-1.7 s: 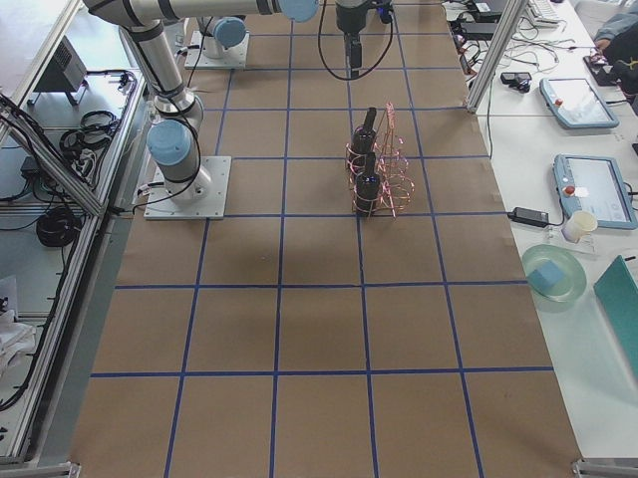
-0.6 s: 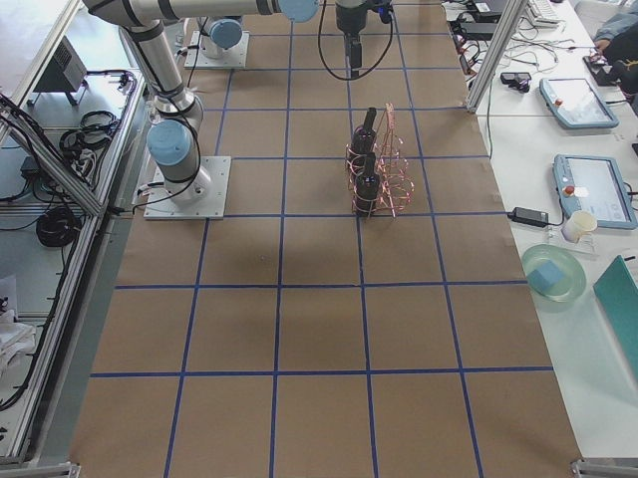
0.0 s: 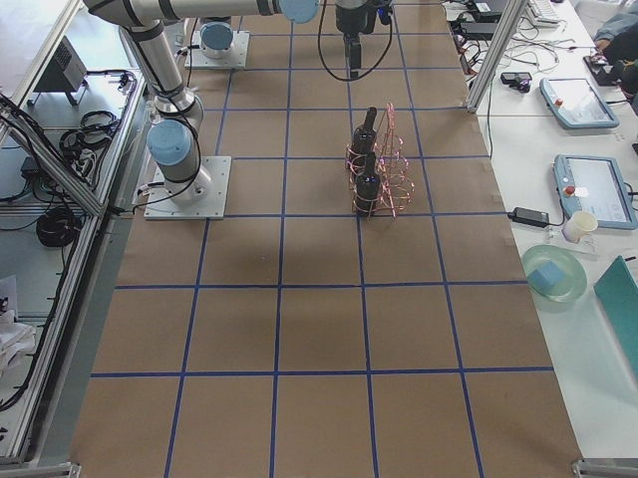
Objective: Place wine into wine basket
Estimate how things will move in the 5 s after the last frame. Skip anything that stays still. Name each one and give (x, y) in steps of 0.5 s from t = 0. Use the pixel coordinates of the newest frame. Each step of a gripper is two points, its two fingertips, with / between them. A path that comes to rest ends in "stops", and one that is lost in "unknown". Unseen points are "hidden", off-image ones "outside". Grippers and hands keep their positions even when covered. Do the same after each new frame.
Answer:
dark wine bottle: (367, 12) (354, 27) (345, 40) (343, 45) (341, 49) stops
robot's left gripper: outside (357, 3)/(357, 7) (351, 15)/(350, 20) (348, 23)/(347, 28) (346, 26)/(345, 31) (346, 22)/(345, 31) (349, 7)/(347, 20) outside outside stops
robot's right gripper: (349, 60)/(354, 80) (349, 60)/(353, 80) (350, 60)/(354, 80) (350, 60)/(354, 80) (350, 60)/(354, 80) (349, 61)/(354, 81) (350, 58)/(354, 78) (347, 47)/(348, 64) (349, 25)/(346, 43) (341, 9)/(337, 26) (337, 3)/(331, 20)

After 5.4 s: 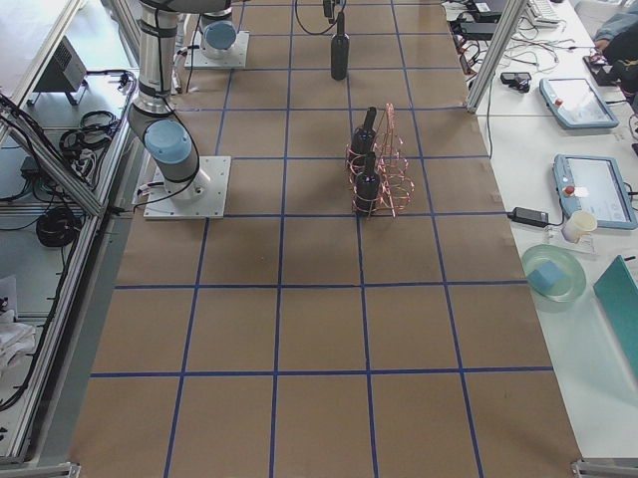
dark wine bottle: (340, 52) (340, 52) (340, 52) (340, 52) (340, 51) (340, 50) (340, 49) (341, 45) (342, 40) (336, 52) (330, 65)
robot's right gripper: (338, 10)/(333, 28) (346, 17)/(341, 34) (347, 20)/(342, 35) (346, 19)/(341, 33) (345, 19)/(341, 32) (344, 22)/(341, 32) (344, 26)/(341, 33) (343, 23)/(341, 30) (344, 18)/(342, 24) (343, 19)/(341, 25) (336, 31)/(335, 37)

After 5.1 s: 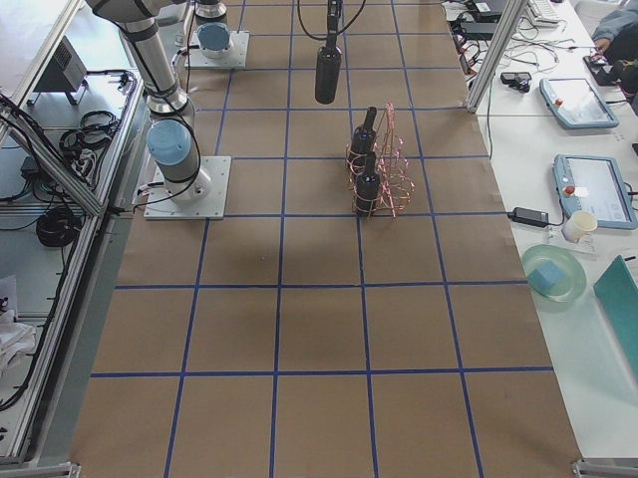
dark wine bottle: (328, 69) (329, 96) (342, 108) (357, 118) (372, 128) (374, 134) (374, 140) stops
robot's right gripper: (334, 35)/(333, 42) (335, 59)/(335, 66) (356, 81)/(357, 89) (375, 89)/(377, 97) (380, 94)/(382, 102) (377, 101)/(380, 109) (378, 106)/(380, 114) stops

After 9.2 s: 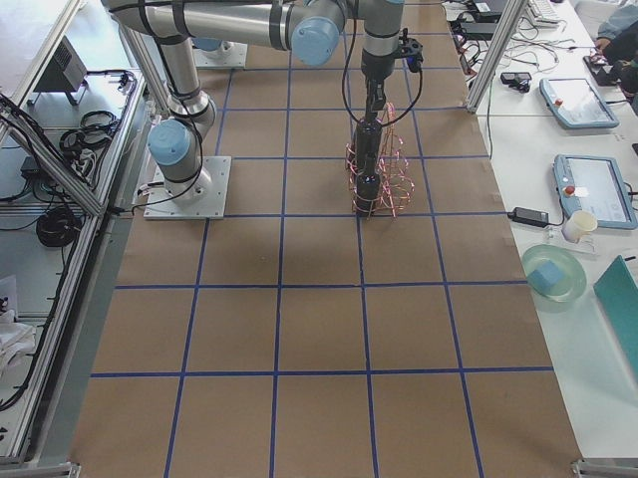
dark wine bottle: (368, 143) (368, 146) (368, 149) (367, 155) (366, 161) (366, 167) stops
robot's right gripper: (371, 110)/(372, 118) (371, 112)/(372, 120) (371, 115)/(373, 124) (374, 124)/(375, 133) (376, 136)/(377, 144) (372, 141)/(374, 149) (377, 130)/(380, 147) (372, 89)/(376, 110) (352, 56)/(356, 77) (348, 54)/(350, 74) (347, 54)/(348, 74)

